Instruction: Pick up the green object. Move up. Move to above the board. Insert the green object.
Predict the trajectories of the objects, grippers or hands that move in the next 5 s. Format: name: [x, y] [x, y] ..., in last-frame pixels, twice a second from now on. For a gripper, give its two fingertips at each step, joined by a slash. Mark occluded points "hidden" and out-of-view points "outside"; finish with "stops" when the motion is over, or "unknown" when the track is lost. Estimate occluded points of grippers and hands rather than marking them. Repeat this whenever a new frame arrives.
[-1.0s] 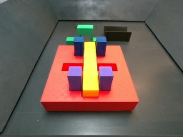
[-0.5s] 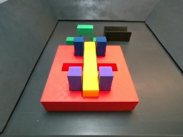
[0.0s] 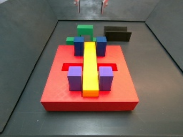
green arch-shaped block: [85, 37] [85, 37] [85, 37] [85, 36] [85, 36] [85, 35] [85, 35] [86, 28] [84, 4] [80, 0] [86, 0]
gripper: [101, 13]/[80, 12] [97, 22]/[75, 20] [97, 29]/[76, 28] [95, 33]/[75, 32] [90, 32]/[81, 32] [90, 33]/[81, 32] [89, 32]/[80, 31] [91, 24]/[81, 24] outside outside outside

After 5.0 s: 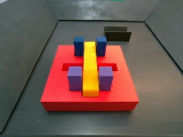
green arch-shaped block: [86, 0] [88, 3] [94, 19] [94, 34] [92, 38] [91, 44] [91, 49] [91, 52] [92, 54] [90, 54] [90, 56]
gripper: outside outside [103, 6]/[85, 5] [103, 25]/[86, 24] [100, 29]/[84, 28] [99, 38]/[84, 37] [98, 42]/[83, 41] [99, 45]/[85, 45] [99, 46]/[85, 46] [97, 46]/[83, 46] [97, 49]/[83, 49]

